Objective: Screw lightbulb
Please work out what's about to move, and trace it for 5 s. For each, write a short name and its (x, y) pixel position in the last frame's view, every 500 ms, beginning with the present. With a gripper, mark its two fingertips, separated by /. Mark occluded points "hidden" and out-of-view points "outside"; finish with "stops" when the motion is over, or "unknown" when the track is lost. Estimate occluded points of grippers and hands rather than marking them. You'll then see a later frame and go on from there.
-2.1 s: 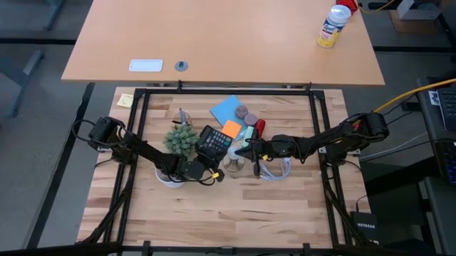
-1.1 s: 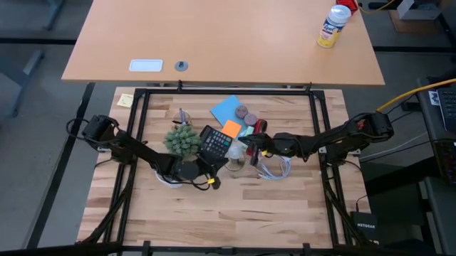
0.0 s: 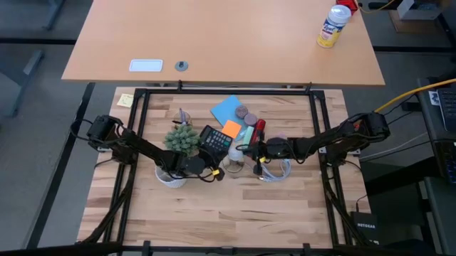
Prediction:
robot's left gripper: (228, 150)/(228, 151) (226, 145)/(226, 145) (223, 139)/(224, 140) (223, 155)/(224, 156) (222, 167)/(222, 168) (228, 166)/(229, 167) (228, 160)/(228, 160) (224, 154)/(225, 155) (223, 153)/(224, 154) (229, 164)/(229, 165) (226, 158)/(227, 159)
robot's right gripper: (240, 153)/(240, 153) (244, 151)/(244, 150) (245, 144)/(245, 144) (246, 146)/(246, 145) (242, 149)/(242, 148) (240, 149)/(240, 148) (239, 153)/(239, 153) (239, 160)/(239, 160) (241, 150)/(241, 150) (238, 147)/(238, 146) (237, 152)/(237, 151)

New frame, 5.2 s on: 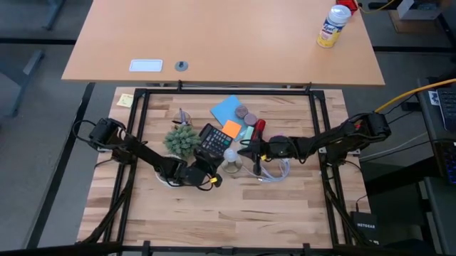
robot's left gripper: (224, 156)/(225, 157) (222, 150)/(223, 151) (225, 157)/(225, 158) (225, 160)/(225, 161) (220, 152)/(220, 153) (222, 157)/(223, 158) (225, 162)/(225, 163) (218, 152)/(219, 153) (219, 150)/(219, 151) (223, 166)/(224, 167) (222, 160)/(223, 161)
robot's right gripper: (237, 154)/(237, 154) (237, 163)/(237, 162) (239, 143)/(239, 142) (235, 151)/(235, 151) (235, 162)/(235, 161) (236, 145)/(236, 144) (233, 149)/(234, 149) (234, 162)/(233, 161) (232, 153)/(232, 152) (234, 148)/(234, 147) (234, 152)/(234, 151)

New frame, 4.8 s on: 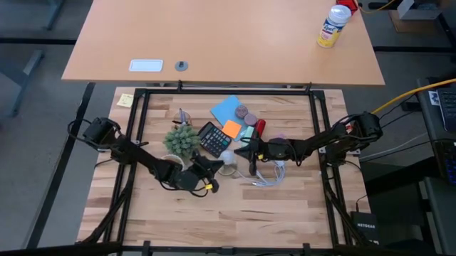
coiled white cable with switch: (268, 173) (267, 173) (264, 174) (264, 174) (262, 175) (256, 180) (248, 187) stops
robot's left gripper: (224, 162)/(224, 162) (220, 155)/(221, 156) (217, 146)/(218, 147) (223, 160)/(223, 160) (222, 158)/(222, 158) (218, 150)/(219, 150) (216, 144)/(217, 144) (221, 145)/(221, 146) (221, 166)/(221, 166) (218, 148)/(219, 148) (221, 153)/(222, 154)
robot's right gripper: (234, 151)/(234, 150) (233, 157)/(233, 157) (232, 156)/(232, 156) (233, 141)/(234, 141) (232, 151)/(232, 150) (233, 163)/(233, 162) (232, 168)/(232, 168) (236, 181)/(236, 180) (239, 187)/(239, 187) (236, 173)/(236, 173) (233, 149)/(233, 149)

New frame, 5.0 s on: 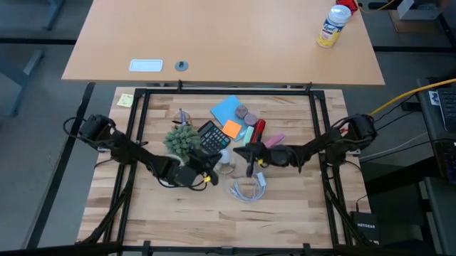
white lightbulb: (224, 157) (224, 157) (224, 157) (225, 159) (229, 168) (229, 169) (229, 170) (229, 170) (229, 169) stops
round lamp socket base: (225, 166) (225, 166) (224, 166) (225, 169) (229, 176) (229, 177) (229, 177) (229, 177) (229, 176) stops
coiled white cable with switch: (248, 187) (248, 187) (247, 187) (242, 191) (221, 208) (217, 212) stops
robot's left gripper: (221, 153)/(222, 154) (220, 165)/(220, 166) (219, 159)/(219, 160) (217, 156)/(217, 156) (217, 154)/(217, 155) (217, 155)/(218, 156) (222, 156)/(222, 157) (224, 162)/(224, 163) (223, 164)/(224, 165) (223, 170)/(224, 171) (224, 160)/(224, 161)
robot's right gripper: (233, 149)/(233, 149) (230, 139)/(230, 139) (222, 148)/(223, 147) (225, 156)/(225, 155) (229, 167)/(229, 166) (241, 176)/(241, 176) (235, 173)/(236, 172) (235, 170)/(235, 170) (235, 165)/(236, 164) (234, 152)/(235, 152) (236, 168)/(236, 168)

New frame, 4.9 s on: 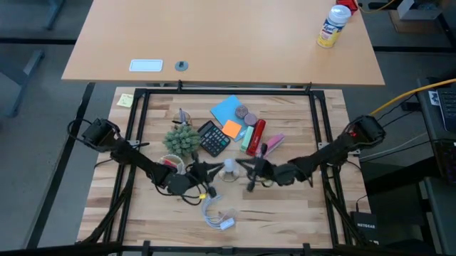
robot's left gripper: (224, 165)/(224, 166) (225, 155)/(226, 156) (224, 161)/(225, 161) (224, 171)/(224, 171) (225, 159)/(225, 159) (227, 153)/(228, 154) (226, 158)/(226, 158) (225, 163)/(225, 164) (222, 154)/(223, 155) (225, 159)/(226, 159) (225, 161)/(225, 162)
robot's right gripper: (236, 159)/(236, 158) (233, 173)/(234, 172) (233, 165)/(233, 164) (235, 152)/(235, 151) (241, 163)/(241, 162) (236, 167)/(236, 166) (234, 162)/(235, 161) (234, 149)/(234, 148) (236, 157)/(236, 156) (237, 172)/(237, 172) (234, 164)/(234, 163)

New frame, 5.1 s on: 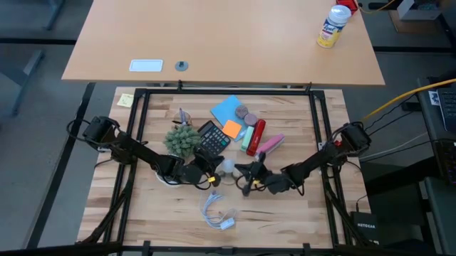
robot's left gripper: (224, 161)/(224, 162) (223, 167)/(223, 168) (221, 162)/(221, 162) (222, 156)/(223, 157) (223, 162)/(224, 163) (223, 164)/(223, 165) (221, 167)/(221, 168) (218, 153)/(219, 154) (222, 155)/(222, 155) (222, 163)/(222, 164) (216, 155)/(217, 156)
robot's right gripper: (234, 163)/(234, 162) (233, 150)/(233, 150) (236, 153)/(237, 153) (238, 174)/(238, 173) (234, 164)/(235, 164) (235, 155)/(235, 154) (236, 154)/(236, 153) (238, 170)/(238, 170) (233, 161)/(234, 161) (236, 155)/(236, 154) (237, 163)/(238, 163)

